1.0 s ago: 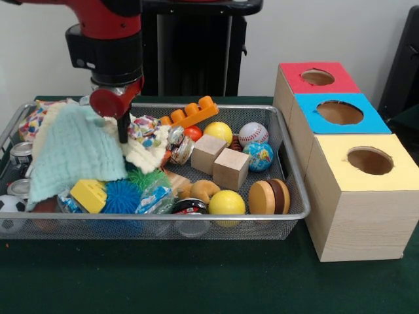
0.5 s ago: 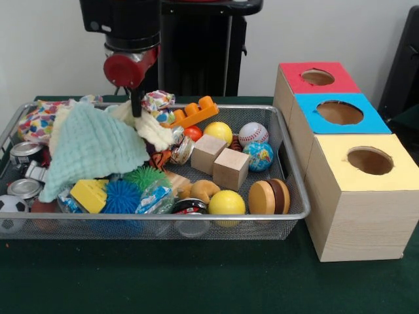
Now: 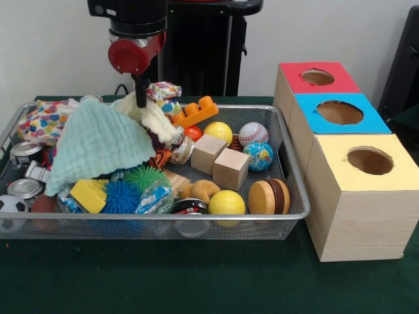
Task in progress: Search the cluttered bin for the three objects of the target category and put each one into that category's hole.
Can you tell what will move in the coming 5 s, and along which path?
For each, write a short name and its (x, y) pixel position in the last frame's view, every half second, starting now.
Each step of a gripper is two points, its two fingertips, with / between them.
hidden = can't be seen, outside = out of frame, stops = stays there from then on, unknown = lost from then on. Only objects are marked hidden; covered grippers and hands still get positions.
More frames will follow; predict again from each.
mint green cloth: (98, 142) (95, 152) (94, 156) stops
cream cloth: (134, 121) (137, 138) (139, 145) stops
multicolored scrunchie: (164, 99) (188, 144) (197, 162) stops
gripper: (147, 103)/(146, 105) (146, 100)/(139, 113) (139, 101)/(131, 113) (165, 100)/(159, 112) (197, 111)/(194, 124) (199, 130)/(195, 143) (196, 135)/(191, 149) (198, 139)/(193, 153) (199, 144)/(195, 158) (202, 150)/(197, 164) (194, 148)/(190, 161)

